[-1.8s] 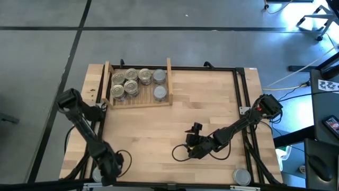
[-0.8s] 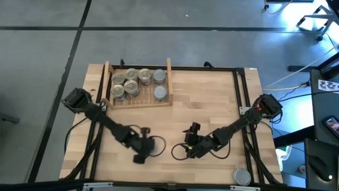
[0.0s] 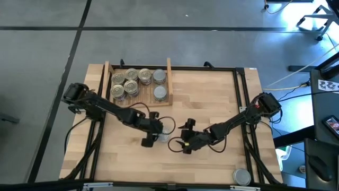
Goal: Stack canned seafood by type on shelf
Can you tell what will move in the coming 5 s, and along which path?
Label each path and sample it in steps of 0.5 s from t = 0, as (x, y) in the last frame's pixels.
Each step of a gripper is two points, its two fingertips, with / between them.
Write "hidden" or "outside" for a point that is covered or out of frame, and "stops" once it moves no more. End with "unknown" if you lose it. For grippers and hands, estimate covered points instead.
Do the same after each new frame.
short silver seafood can: (163, 135) (163, 136) (163, 136) (164, 132) (164, 128) (164, 127) (164, 125) (166, 130) (162, 118) (154, 93) (154, 78)
robot's left gripper: (161, 129)/(159, 136) (161, 133)/(159, 139) (160, 133)/(158, 140) (161, 129)/(159, 135) (159, 124)/(158, 130) (159, 124)/(158, 130) (160, 124)/(159, 129) (154, 124)/(154, 130) (143, 130)/(144, 137) stops
robot's right gripper: (177, 141)/(179, 129) (169, 148)/(169, 135) (167, 148)/(166, 135) (167, 146)/(166, 134) (167, 138)/(164, 128) (166, 132)/(162, 123) (165, 128)/(164, 123) (167, 134)/(166, 130) (163, 123)/(163, 119) (155, 99)/(156, 94) (150, 80)/(152, 75)

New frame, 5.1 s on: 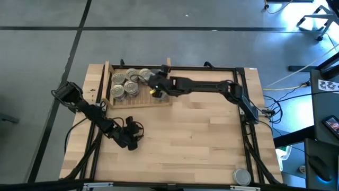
robot's right gripper: (154, 78)/(156, 74) (152, 74)/(154, 69) (154, 74)/(156, 70) (156, 75)/(158, 71) (157, 76)/(159, 71) (159, 76)/(162, 68) (156, 77)/(159, 68) (154, 82)/(156, 73) (156, 81)/(159, 72) (156, 80)/(159, 71) (152, 105)/(152, 95)

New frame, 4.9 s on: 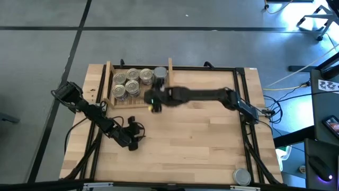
short silver seafood can: (242, 177) (242, 177) (242, 177) hidden hidden (171, 144) (159, 140) (156, 136) (158, 136) (160, 134) (161, 131)
robot's left gripper: (145, 130)/(146, 136) (148, 128)/(149, 135) (151, 125)/(152, 131) (151, 124)/(152, 131) (151, 124)/(152, 131) (151, 125)/(152, 132) (151, 132)/(150, 138) (154, 135)/(153, 139) (158, 137)/(158, 138) (158, 134)/(158, 134) (159, 131)/(159, 131)
robot's right gripper: (150, 95)/(151, 85) (179, 134)/(179, 130) (213, 152)/(213, 151) (238, 178)/(238, 178) (226, 169)/(226, 169) (187, 147)/(187, 147) (159, 140)/(159, 140) (156, 139)/(156, 139) (157, 149)/(157, 141) (160, 149)/(159, 136) (166, 139)/(162, 129)

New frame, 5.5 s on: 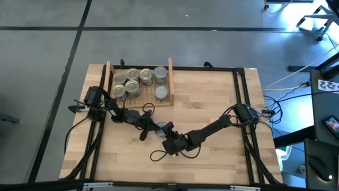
short silver seafood can: (162, 129) (162, 131) (157, 123) (157, 106) (156, 90) (159, 90) (160, 92) (161, 90) (163, 87) (175, 84) (189, 84)
robot's left gripper: (159, 130)/(159, 130) (156, 132)/(156, 133) (146, 139)/(146, 139) (142, 142)/(142, 142) stops
robot's right gripper: (164, 133)/(162, 126) (166, 138)/(164, 135) (157, 127)/(157, 122) (150, 101)/(150, 96) (156, 93)/(157, 89) (159, 95)/(160, 89) (158, 98)/(160, 89) (159, 95)/(161, 86) (159, 96)/(161, 88) (153, 103)/(155, 97) (166, 107)/(167, 101)

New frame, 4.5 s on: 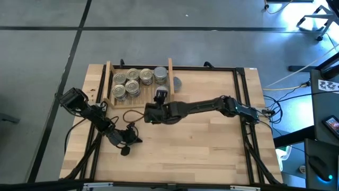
short silver seafood can: (175, 84) (189, 84) (189, 84) (190, 92) (191, 101) (189, 105) (187, 108) (186, 108) (186, 108) (183, 110) (182, 116)
robot's left gripper: (142, 142)/(142, 142) (142, 142)/(142, 143) (142, 142)/(142, 143) (143, 142)/(142, 142) (143, 141)/(143, 141) (144, 141)/(144, 142) (151, 132)/(151, 140) (172, 115)/(175, 123) (180, 110)/(183, 118) (179, 109)/(182, 117) (179, 114)/(183, 122)
robot's right gripper: (153, 103)/(155, 97) (166, 107)/(167, 101) (197, 90)/(201, 86) (190, 83)/(194, 81) (191, 105)/(193, 101) (190, 118)/(192, 114) (189, 113)/(193, 103) (194, 108)/(199, 97) (193, 105)/(195, 93) (185, 115)/(183, 103) (181, 122)/(181, 109)

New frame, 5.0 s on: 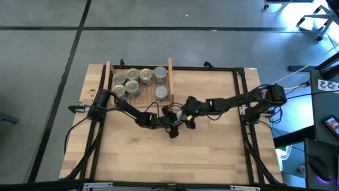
short silver seafood can: (182, 116) (181, 132) (182, 137) (182, 136) (184, 137) (186, 136) (185, 136) (179, 138) (173, 139) (163, 126) (157, 98)
robot's left gripper: (179, 114)/(183, 122) (174, 132)/(175, 141) (176, 134)/(175, 144) (182, 133)/(182, 133) (182, 135)/(182, 135) (184, 132)/(184, 132) (184, 133)/(184, 133) (182, 135)/(182, 135) (159, 143)/(159, 143) (136, 139)/(136, 139) (133, 139)/(133, 139)
robot's right gripper: (181, 122)/(181, 109) (177, 133)/(176, 120) (185, 144)/(185, 131) (184, 152)/(185, 137) (181, 148)/(182, 134) (186, 145)/(185, 132) (186, 139)/(186, 130) (186, 146)/(186, 142) (177, 151)/(178, 146) (158, 133)/(159, 128) (150, 103)/(151, 98)

